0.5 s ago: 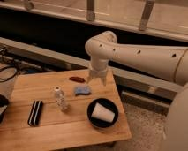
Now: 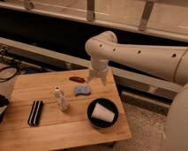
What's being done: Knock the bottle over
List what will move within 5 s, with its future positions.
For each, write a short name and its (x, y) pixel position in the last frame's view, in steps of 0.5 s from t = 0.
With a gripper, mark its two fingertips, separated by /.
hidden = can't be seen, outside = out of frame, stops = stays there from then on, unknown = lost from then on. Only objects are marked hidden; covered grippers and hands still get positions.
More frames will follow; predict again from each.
robot's right gripper: (87, 84)/(105, 85) (87, 84)/(105, 85) (87, 84)/(105, 85) (87, 84)/(105, 85) (89, 87)/(97, 88) (89, 90)/(91, 90) (85, 93)/(89, 93) (84, 97)/(85, 97) (81, 100)/(82, 100) (78, 101)/(80, 101) (76, 103)/(78, 103)

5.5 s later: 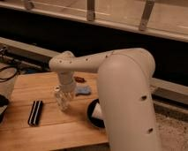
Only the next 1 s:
clear plastic bottle with white cap: (61, 99) (54, 100) (47, 100)
robot's right gripper: (70, 102)/(71, 101) (67, 100)/(68, 100) (56, 94)/(58, 94)

